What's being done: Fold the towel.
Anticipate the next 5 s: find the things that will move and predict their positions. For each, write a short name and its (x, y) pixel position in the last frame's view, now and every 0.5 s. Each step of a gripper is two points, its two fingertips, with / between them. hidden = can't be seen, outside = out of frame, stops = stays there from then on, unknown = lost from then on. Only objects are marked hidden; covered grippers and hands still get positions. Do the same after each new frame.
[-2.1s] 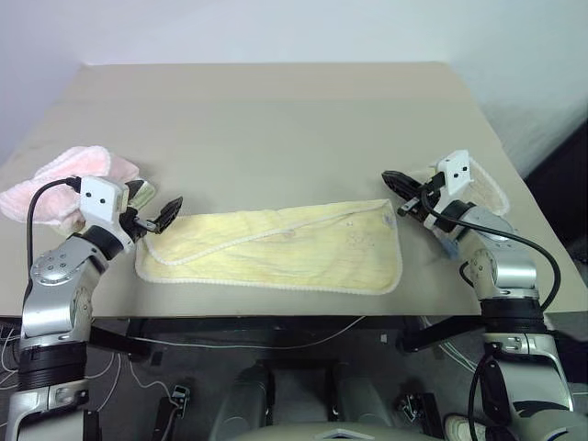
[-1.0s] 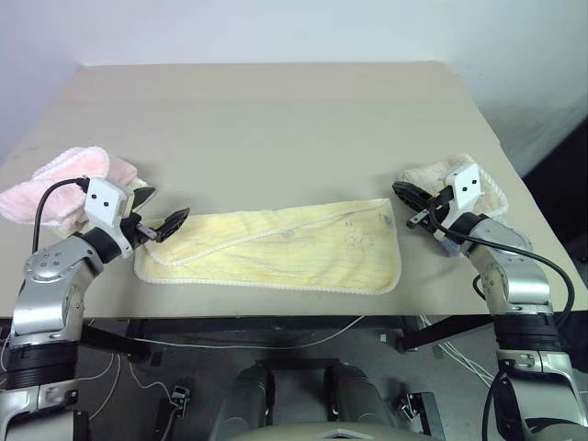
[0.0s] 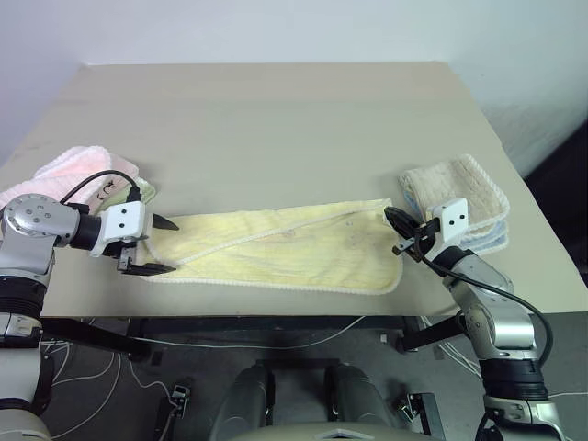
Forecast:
yellow towel: (275, 247) (275, 247) (275, 247) (275, 247) (275, 247) (275, 247) (275, 247) (276, 247) (277, 247) (278, 247) (279, 227)
left gripper: (179, 229)/(176, 269) (164, 236)/(158, 278) (160, 239)/(157, 272) (161, 248)/(160, 267) (162, 251)/(162, 263) (165, 244)/(165, 253) (167, 237)/(167, 243) (169, 228)/(169, 233) (175, 235)/(176, 241) (178, 232)/(180, 237) (173, 196)/(176, 200)
right gripper: (388, 207)/(384, 210) (364, 209)/(360, 212) (357, 208)/(353, 211) (356, 205)/(352, 208) (355, 203)/(351, 206) (357, 198)/(353, 202) (359, 194)/(355, 198) (371, 191)/(362, 204) (387, 188)/(378, 212) (382, 186)/(378, 205) (384, 174)/(385, 180)

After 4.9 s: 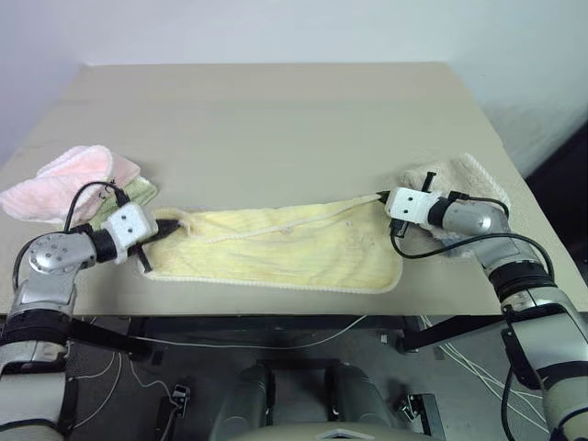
yellow towel: (278, 245) (284, 155) (278, 158) (275, 231) (275, 223) (276, 218) stops
left gripper: (179, 221)/(181, 225) (150, 93)/(154, 97) (131, 152)/(136, 157) (138, 260)/(141, 265) (137, 220)/(140, 225) (151, 197)/(154, 200) (169, 196)/(176, 203) (179, 194)/(194, 213) (189, 193)/(211, 222) (202, 199)/(222, 231) (204, 198)/(225, 231)
right gripper: (377, 193)/(378, 199) (415, 98)/(416, 105) (424, 153)/(423, 160) (407, 255)/(404, 263) (410, 224)/(407, 231) (401, 202)/(397, 208) (388, 204)/(382, 209) (379, 222)/(367, 228) (369, 240)/(351, 246) (371, 244)/(363, 220) (386, 242)/(379, 205)

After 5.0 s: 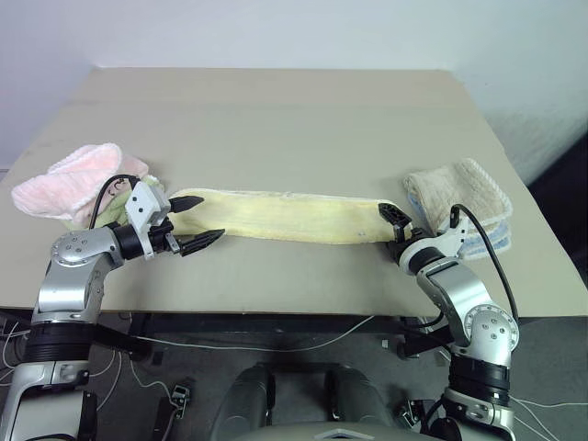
yellow towel: (280, 217) (283, 216) (266, 213) (247, 214) (245, 214) (246, 214) (246, 215) (251, 215) (255, 214) (250, 211) (261, 211)
left gripper: (204, 198)/(225, 231) (208, 200)/(230, 231) (214, 206)/(236, 235) (216, 209)/(239, 238) (200, 220)/(228, 243) (165, 236)/(198, 238) (154, 252)/(180, 233) (165, 230)/(181, 210) (181, 223)/(191, 209) (177, 209)/(181, 205) (219, 208)/(226, 209)
right gripper: (386, 242)/(379, 205) (398, 221)/(397, 217) (354, 196)/(351, 190) (280, 222)/(278, 223) (279, 198)/(264, 220) (285, 192)/(281, 197) (277, 209)/(274, 212) (286, 164)/(282, 168) (290, 186)/(287, 190) (295, 190)/(291, 194) (307, 185)/(303, 189)

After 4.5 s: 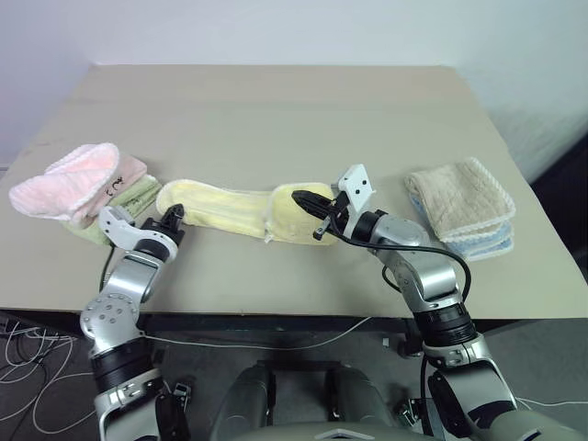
yellow towel: (250, 211) (261, 211) (272, 210) (280, 210) (280, 210) (279, 213) (278, 212) (278, 212) (270, 212) (271, 211) (308, 198)
left gripper: (177, 209)/(181, 205) (219, 208)/(226, 209) (261, 207)/(272, 213) (293, 204)/(313, 219) (233, 164)/(258, 171) (263, 216)/(266, 219) (212, 185)/(216, 187) (187, 197)/(190, 198) (198, 200)/(202, 202) (201, 202)/(204, 204) (211, 203)/(214, 206)
right gripper: (295, 190)/(291, 194) (307, 185)/(303, 189) (319, 180)/(315, 183) (329, 176)/(325, 180) (312, 159)/(309, 163) (286, 214)/(282, 218) (312, 191)/(308, 197) (322, 214)/(317, 212) (292, 218)/(286, 209) (290, 215)/(285, 209) (324, 202)/(320, 199)

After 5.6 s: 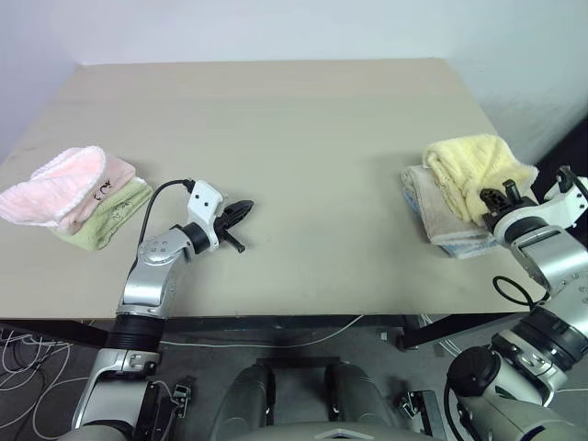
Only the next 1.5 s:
left gripper: (250, 200)/(254, 203) (245, 197)/(249, 200) (235, 194)/(238, 196) (216, 197)/(220, 199)
right gripper: (484, 197)/(482, 191) (483, 182)/(468, 179) (479, 161)/(448, 162) (426, 152)/(386, 165)

